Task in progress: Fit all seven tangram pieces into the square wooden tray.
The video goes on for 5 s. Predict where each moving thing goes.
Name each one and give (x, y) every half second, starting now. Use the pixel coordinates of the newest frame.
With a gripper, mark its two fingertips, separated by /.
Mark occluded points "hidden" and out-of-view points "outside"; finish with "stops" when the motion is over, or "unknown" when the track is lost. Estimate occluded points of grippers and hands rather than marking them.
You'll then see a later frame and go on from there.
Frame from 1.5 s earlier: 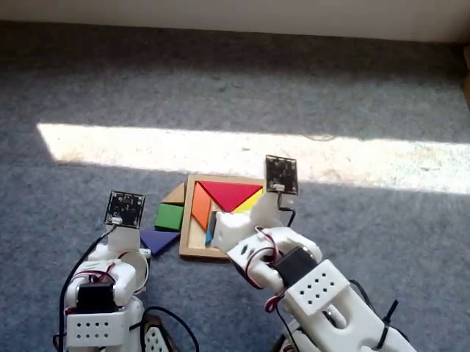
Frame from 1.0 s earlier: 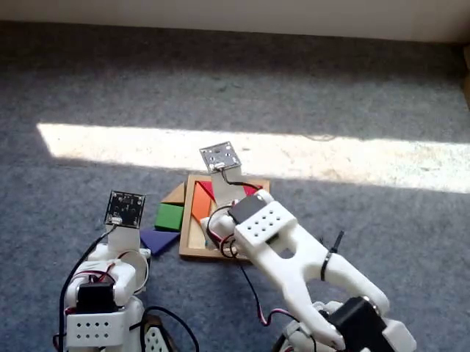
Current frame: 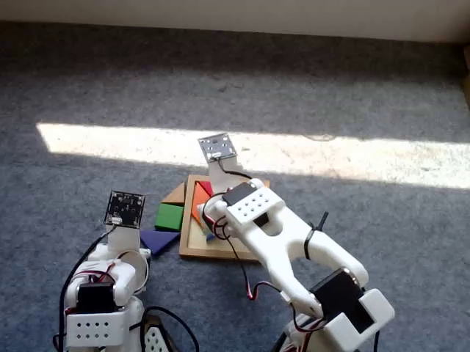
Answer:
blue triangle: (213, 230) (228, 237) (242, 243) stops
left gripper: (126, 255)/(119, 254) (126, 255)/(119, 254) (126, 255)/(119, 254) (126, 255)/(119, 254) (126, 255)/(119, 254) (126, 255)/(119, 254) (126, 255)/(119, 254) (123, 255)/(116, 254) (110, 232)/(102, 231) (147, 224)/(114, 219) (178, 219)/(144, 211)
right gripper: (206, 230)/(222, 225) (220, 233)/(236, 229) (234, 236)/(250, 233) (248, 247)/(265, 241) (262, 257)/(281, 248) (296, 257)/(308, 253) (312, 256)/(320, 254) stops

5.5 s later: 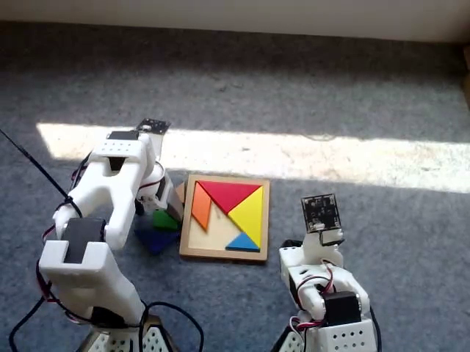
green square: (167, 217) (161, 216) (158, 216) (170, 206) (210, 225) (219, 232) (221, 233) (223, 231) stops
left gripper: (180, 219)/(153, 215) (176, 217)/(148, 214) (173, 218)/(145, 213) (185, 210)/(157, 202) (222, 234)/(198, 217) (230, 241)/(208, 223) (233, 238)/(210, 223) (226, 238)/(207, 223) (230, 234)/(209, 219) (238, 228)/(212, 214) (178, 192)/(158, 189)

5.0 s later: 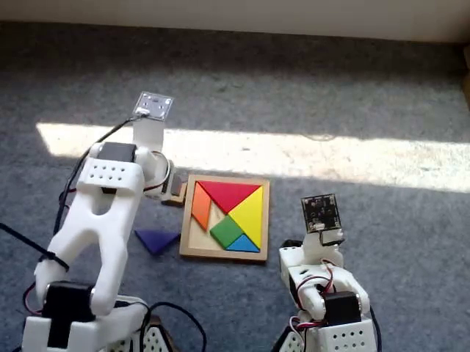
tan triangle: (175, 196) (175, 195) (173, 195) (172, 195) (171, 194) hidden hidden (217, 216) stops
left gripper: (178, 192)/(158, 189) (182, 199)/(163, 191) (182, 201)/(164, 191) (183, 202)/(165, 191) (182, 203)/(165, 191) (196, 206)/(180, 194) (216, 211)/(198, 200) (235, 219)/(211, 212) (229, 212)/(199, 205) (199, 224)/(165, 206) (171, 251)/(151, 221)

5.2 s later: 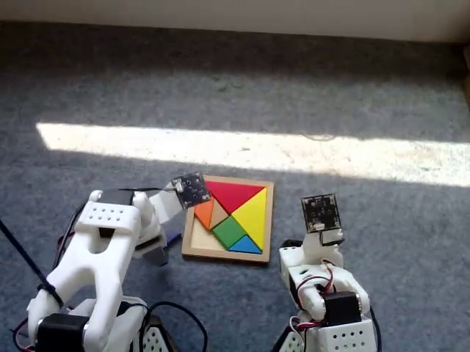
purple triangle: (158, 241) (158, 241) (159, 241) (158, 239) (160, 231) (181, 236) (206, 237) (206, 254) (208, 254) (209, 253) (210, 248)
left gripper: (161, 263)/(148, 228) (156, 268)/(146, 231) (154, 263)/(145, 230) (159, 260)/(149, 229) (161, 255)/(151, 225) (176, 262)/(175, 230) (201, 256)/(203, 227) (209, 246)/(201, 216) (205, 252)/(194, 229) (202, 258)/(188, 242) (203, 250)/(187, 239)

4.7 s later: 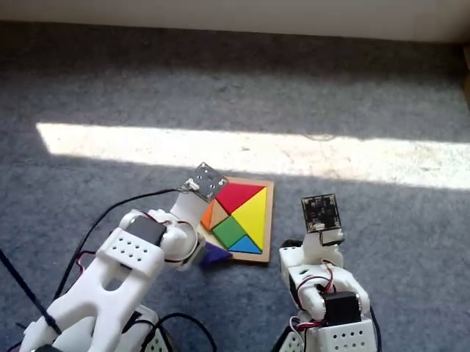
purple triangle: (209, 252) (211, 245) (202, 241) (202, 241) (202, 241) (203, 239) (203, 235) stops
left gripper: (201, 260)/(185, 247) (205, 243)/(189, 233) (195, 237)/(176, 230) (193, 230)/(174, 225) (193, 242)/(171, 234) (199, 253)/(180, 242) (202, 253)/(184, 242) (199, 253)/(178, 242) (189, 236)/(167, 226) (163, 236)/(150, 231) (145, 247)/(137, 246)

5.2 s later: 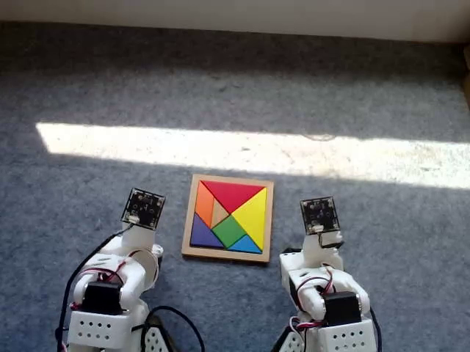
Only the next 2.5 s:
left gripper: (141, 250)/(134, 249) (135, 252)/(127, 251) (131, 254)/(123, 253) stops

